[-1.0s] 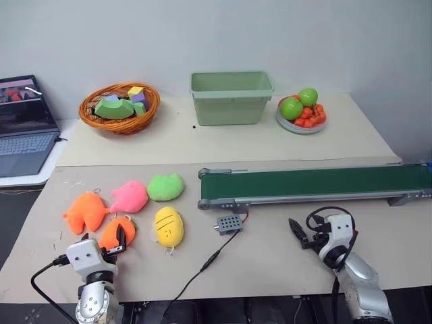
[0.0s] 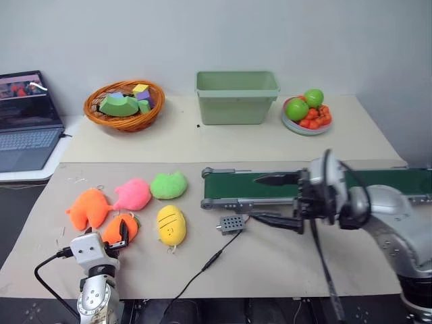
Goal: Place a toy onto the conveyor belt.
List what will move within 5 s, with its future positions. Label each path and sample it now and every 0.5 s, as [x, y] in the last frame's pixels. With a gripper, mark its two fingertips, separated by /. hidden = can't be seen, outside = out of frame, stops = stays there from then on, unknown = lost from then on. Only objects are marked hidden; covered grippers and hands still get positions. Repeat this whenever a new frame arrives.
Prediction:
orange animal plush: [89, 209] [89, 208] [87, 208] [84, 209] [87, 208] [93, 207] [103, 206] [113, 205] [98, 184] [140, 151] [206, 178]
pink plush: [133, 194] [133, 194] [131, 194] [129, 194] [131, 194] [135, 193] [139, 192] [143, 191] [139, 188] [136, 194] [135, 194]
left gripper: [90, 227]/[123, 220] [76, 227]/[101, 221] [62, 227]/[76, 223] [47, 226]/[51, 225] [54, 214]/[58, 212] [77, 201]/[82, 200] [97, 202]/[101, 200] [111, 206]/[116, 204] [98, 190]/[103, 188] [136, 160]/[142, 161] [198, 175]/[205, 177]
right gripper: [248, 215]/[253, 180] [232, 224]/[236, 189] [233, 219]/[237, 188] [234, 214]/[239, 186] [235, 212]/[241, 184] [237, 210]/[244, 182] [237, 209]/[244, 181] [236, 209]/[244, 181] [236, 209]/[244, 181] [231, 206]/[241, 179] [254, 196]/[267, 171]

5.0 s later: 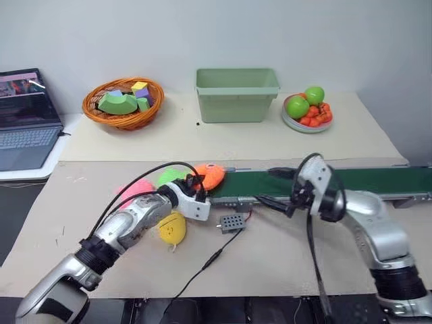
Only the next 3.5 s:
orange animal plush: [206, 178] [219, 178] [232, 179] [260, 177] [289, 176] [325, 173] [361, 171] [388, 168]
left gripper: [198, 175]/[205, 177] [217, 171]/[220, 183] [206, 159]/[210, 185] [164, 147]/[181, 167] [105, 147]/[136, 156] [87, 166]/[118, 169] [69, 185]/[100, 183] [56, 198]/[87, 192]
right gripper: [254, 196]/[267, 171] [261, 198]/[275, 172] [256, 199]/[270, 173] [254, 198]/[267, 172] [252, 196]/[265, 171] [260, 188]/[277, 169] [268, 180]/[289, 167] [279, 176]/[303, 167]

